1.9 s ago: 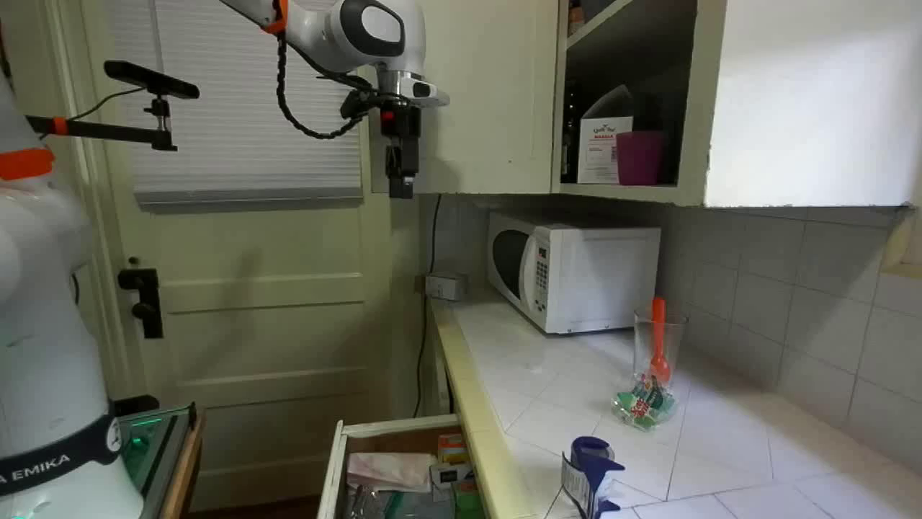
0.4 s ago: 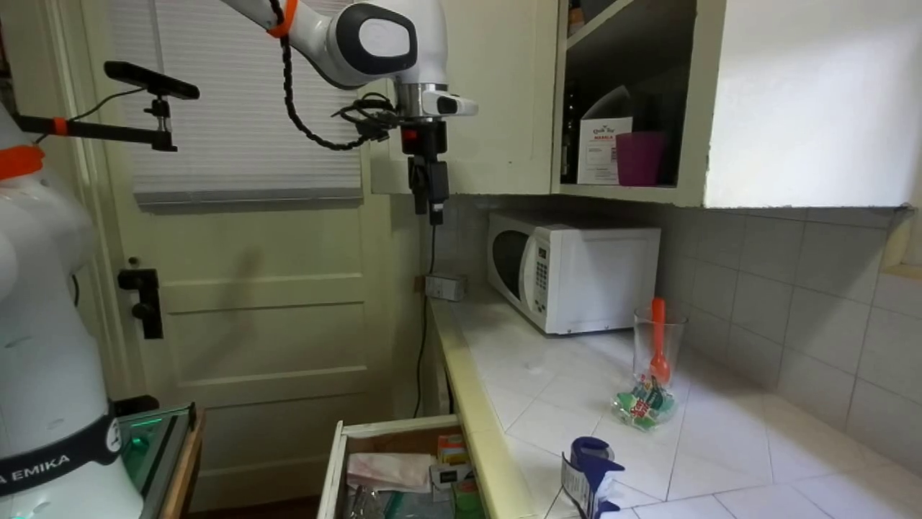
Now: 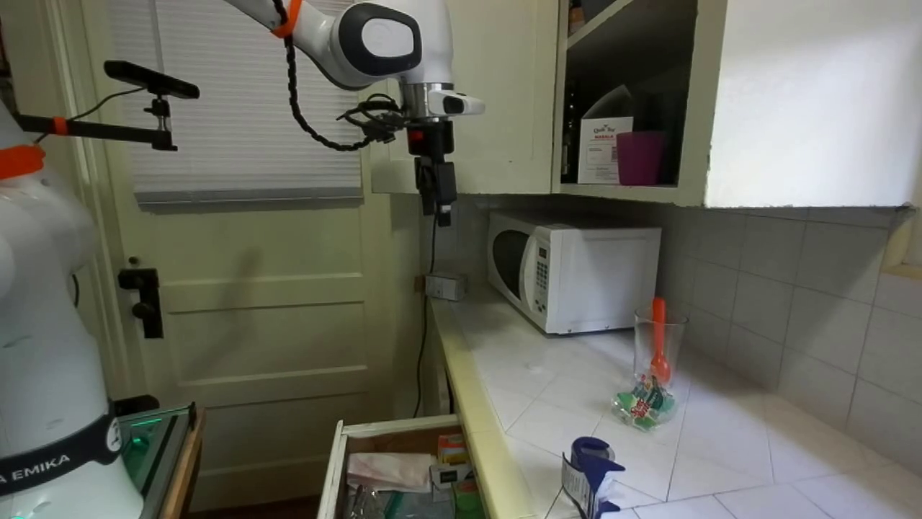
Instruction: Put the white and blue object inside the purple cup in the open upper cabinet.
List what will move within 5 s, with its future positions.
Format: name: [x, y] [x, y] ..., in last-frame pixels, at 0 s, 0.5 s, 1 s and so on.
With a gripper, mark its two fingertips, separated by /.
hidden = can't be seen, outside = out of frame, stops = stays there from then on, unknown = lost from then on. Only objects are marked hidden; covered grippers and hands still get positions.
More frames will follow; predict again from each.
gripper: [445, 226]/[430, 217] [466, 286]/[450, 264] [447, 340]/[413, 299] [441, 353]/[401, 305] [464, 398]/[406, 347] [568, 470]/[476, 427] [617, 501]/[527, 466] [625, 502]/[538, 463] [614, 474]/[531, 451] [605, 497]/[522, 476] [623, 514]/[546, 495]

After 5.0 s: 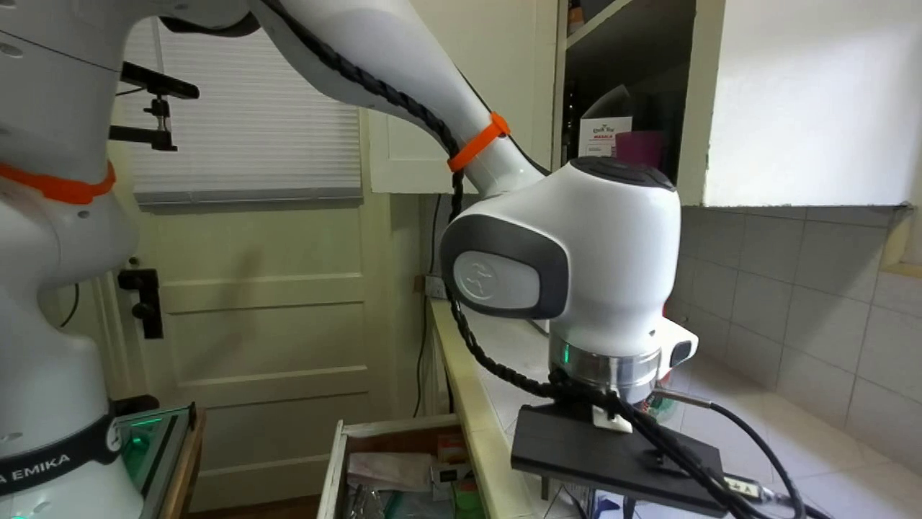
white and blue package: [592, 482] [587, 443] [582, 404] [578, 358] [575, 220] [577, 126] [591, 120] [626, 93] [617, 96] [621, 100] [625, 108]
gripper: [623, 514]/[546, 495] [620, 512]/[575, 501] outside/[586, 518] [572, 371]/[565, 370] [560, 197]/[554, 199] [564, 139]/[558, 140] [580, 133]/[574, 135] [626, 105]/[620, 108] [622, 105]/[617, 108] [624, 103]/[619, 105] [635, 120]/[630, 122]

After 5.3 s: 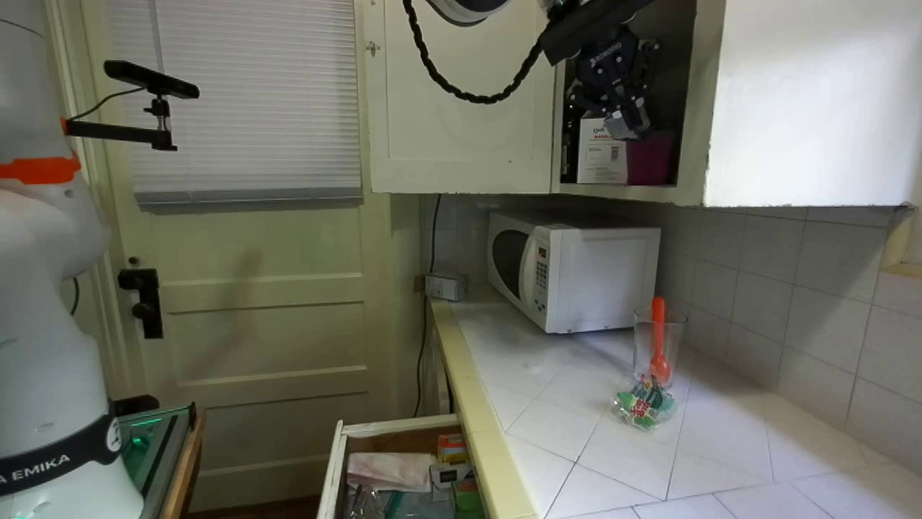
white and blue package: [625, 118] [621, 109] [622, 102] [636, 101] [639, 101] [638, 101] [638, 100] [637, 100] [637, 99] [647, 107] [657, 115]
gripper: [639, 125]/[634, 128] [635, 110]/[630, 113] [640, 96]/[636, 100] [659, 84]/[655, 88] [659, 83]/[655, 87] [657, 76]/[654, 80] [661, 97]/[657, 102] [649, 93]/[646, 97] [651, 76]/[649, 80] [666, 77]/[663, 81] [678, 93]/[676, 97]

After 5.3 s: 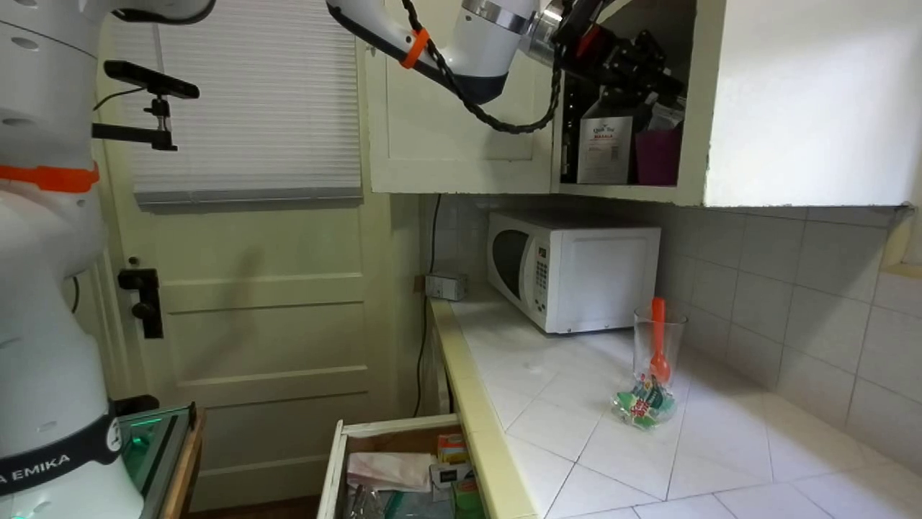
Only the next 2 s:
gripper: [682, 88]/[676, 99] [687, 65]/[665, 102] [664, 59]/[634, 105] [606, 46]/[572, 102] [527, 58]/[489, 125]

